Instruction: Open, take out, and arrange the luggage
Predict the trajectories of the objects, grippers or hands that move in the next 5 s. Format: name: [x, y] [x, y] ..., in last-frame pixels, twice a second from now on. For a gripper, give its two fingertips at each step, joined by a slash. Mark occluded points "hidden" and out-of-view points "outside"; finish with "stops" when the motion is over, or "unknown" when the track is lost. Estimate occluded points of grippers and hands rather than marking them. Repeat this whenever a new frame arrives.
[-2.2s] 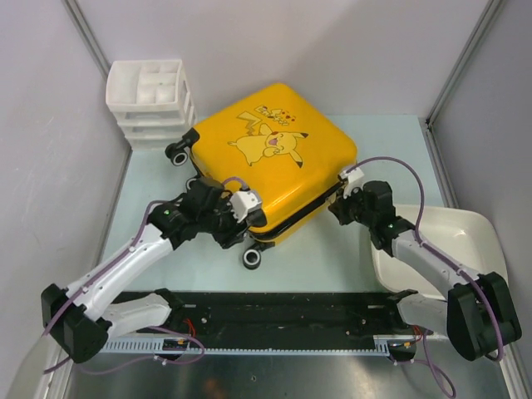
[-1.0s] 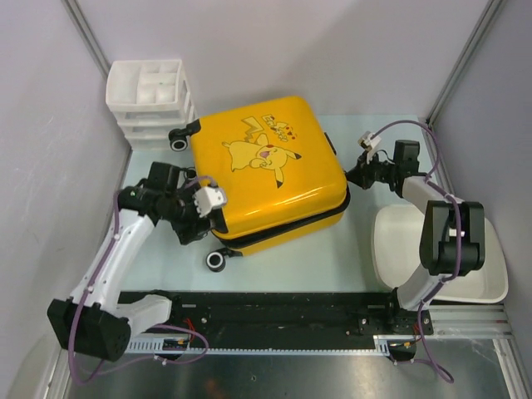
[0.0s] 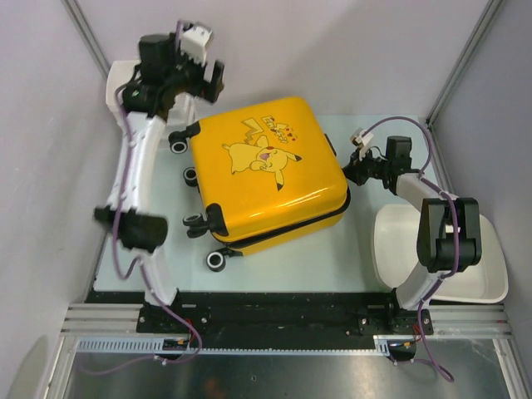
yellow Pikachu suitcase: [266, 175] [266, 175] [264, 180] [257, 198] [255, 200] [255, 199] [254, 193] stops
robot's left gripper: [196, 72]/[224, 86] [222, 79]/[247, 89] [226, 81]/[248, 93] [254, 94]/[275, 112] [151, 111]/[179, 114] [196, 171]/[213, 166] [211, 136]/[228, 138] [178, 145]/[200, 146] [147, 185]/[168, 170] [154, 204]/[169, 180] [163, 196]/[173, 175]
robot's right gripper: [338, 172]/[338, 172] [337, 173]/[337, 173] [336, 175]/[336, 175] [334, 216]/[334, 216] [334, 218]/[334, 218] [332, 219]/[332, 219] [316, 234]/[316, 234] [331, 217]/[331, 217] [329, 214]/[329, 214] stops

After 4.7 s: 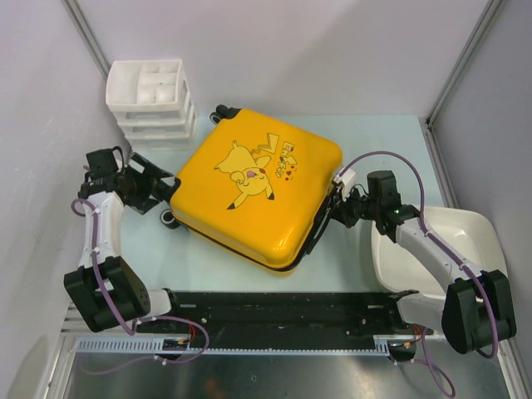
yellow Pikachu suitcase: [254, 190] [254, 189] [255, 188] [258, 185] [257, 190] [249, 198] [247, 191] [249, 192] [250, 193] [253, 192] [292, 166]
robot's left gripper: [158, 200]/[171, 176] [165, 191]/[170, 180] [165, 192]/[171, 179] [167, 185]/[176, 174] [170, 167]/[182, 159] [172, 158]/[184, 153] [164, 155]/[177, 149] [166, 160]/[180, 153] [158, 166]/[176, 158] [171, 185]/[184, 174] [222, 144]/[235, 135]
robot's right gripper: [329, 213]/[329, 213] [329, 213]/[329, 213] [346, 194]/[346, 194] [347, 167]/[347, 167] [336, 176]/[336, 176] [327, 204]/[327, 204] [324, 182]/[324, 181] [358, 164]/[376, 155] [335, 221]/[349, 207] [320, 239]/[333, 223] [344, 216]/[364, 207]

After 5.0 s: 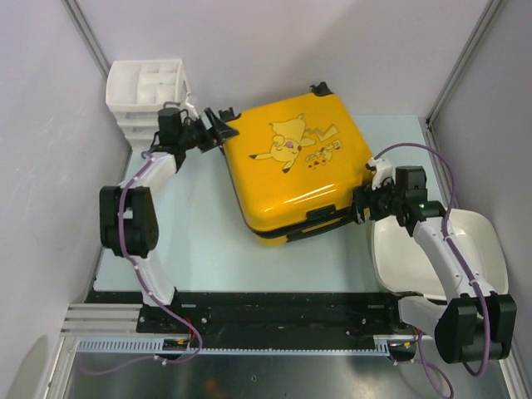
yellow Pikachu suitcase: [296, 164] [310, 157] [324, 151] [330, 148] [330, 148] [330, 148] [328, 148] [300, 157] [277, 167] [307, 149] [310, 147]
robot's left gripper: [226, 142]/[239, 133] [258, 120]/[271, 113] [262, 132]/[275, 126] [238, 102]/[254, 95] [254, 109]/[267, 101] [249, 131]/[262, 124] [231, 154]/[246, 151] [219, 175]/[235, 181] [230, 212]/[245, 225] [292, 203]/[305, 221] [235, 124]/[255, 135]
robot's right gripper: [347, 213]/[367, 205] [366, 201]/[389, 195] [365, 203]/[386, 196] [371, 203]/[392, 199] [370, 185]/[394, 178] [398, 103]/[424, 101] [375, 112]/[384, 110] [345, 113]/[352, 108] [304, 110]/[317, 98] [383, 99]/[404, 97] [396, 142]/[415, 145]

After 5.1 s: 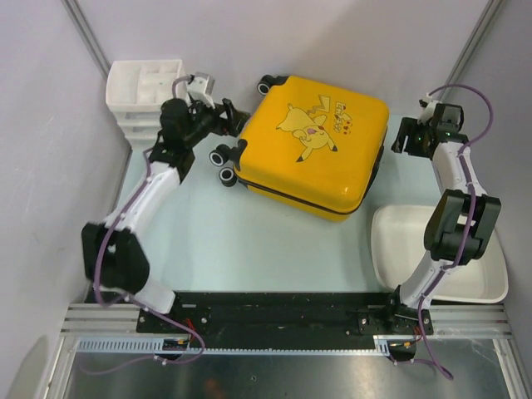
yellow Pikachu suitcase: [310, 147] [308, 147] [298, 144] [289, 142] [289, 141] [289, 145] [292, 143] [292, 140] [291, 134] [290, 123] [290, 118]
robot's left gripper: [228, 108]/[249, 114] [218, 132]/[237, 135] [219, 156]/[237, 160] [193, 146]/[210, 168] [217, 157]/[221, 176] [223, 174]/[224, 188] [227, 153]/[229, 167] [222, 142]/[227, 161] [191, 153]/[206, 184] [268, 190]/[271, 218] [290, 199]/[290, 211]
robot's right gripper: [392, 148]/[411, 151] [373, 163]/[390, 163] [354, 146]/[370, 144] [363, 145]/[383, 142] [356, 167]/[374, 159] [352, 203]/[370, 190] [329, 229]/[338, 214] [291, 189]/[302, 174] [283, 130]/[298, 115] [286, 91]/[304, 77] [294, 75]/[312, 61]

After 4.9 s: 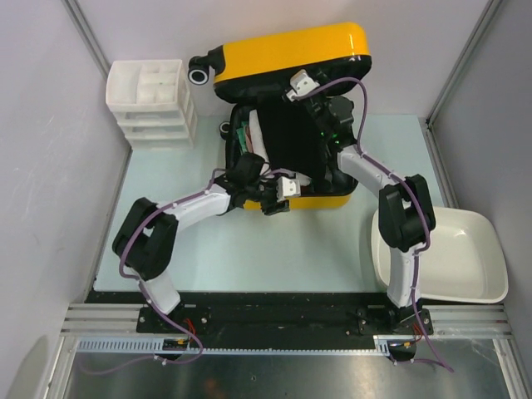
black cloth: [291, 140] [290, 146] [291, 152] [293, 162] stops
robot's left gripper: [289, 195]/[290, 210] [288, 216]/[288, 216] [287, 220]/[287, 220] [287, 229]/[286, 236] [286, 211]/[285, 232] [254, 168]/[269, 195] [232, 160]/[251, 170] [228, 157]/[247, 167] [226, 164]/[245, 174] [230, 154]/[248, 170] [258, 148]/[262, 178]
robot's right gripper: [291, 77]/[310, 62] [311, 62]/[331, 49] [312, 44]/[339, 30] [309, 66]/[334, 49] [326, 72]/[356, 50] [388, 181]/[416, 173] [359, 194]/[379, 185] [279, 199]/[294, 177] [270, 197]/[286, 179] [289, 182]/[289, 182] [291, 173]/[291, 173]

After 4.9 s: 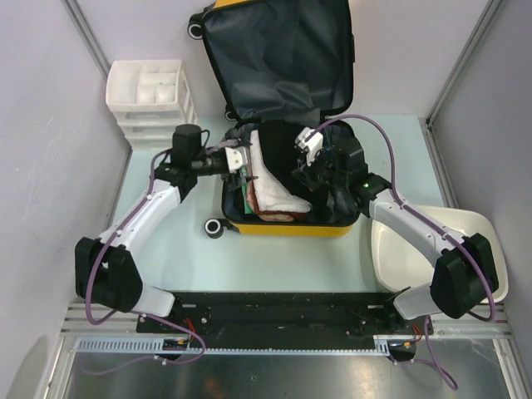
black cloth: [295, 160] [296, 159] [299, 156] [302, 154] [312, 151] [326, 151] [345, 172] [365, 193] [371, 212] [368, 228] [393, 234]
robot's left gripper: [253, 146]/[258, 176] [283, 159]/[280, 184] [292, 161]/[292, 161] [296, 151]/[296, 151] [296, 128]/[298, 149] [257, 106]/[270, 128] [264, 128]/[276, 148] [268, 131]/[279, 150] [272, 151]/[282, 168] [270, 154]/[280, 172] [270, 155]/[280, 173]
robot's right gripper: [292, 173]/[292, 173] [288, 173]/[288, 173] [295, 174]/[313, 153] [289, 177]/[308, 155] [310, 153]/[311, 152] [337, 142]/[338, 141] [369, 202]/[370, 202] [388, 188]/[389, 189] [366, 192]/[367, 192] [378, 213]/[379, 213] [413, 226]/[414, 227]

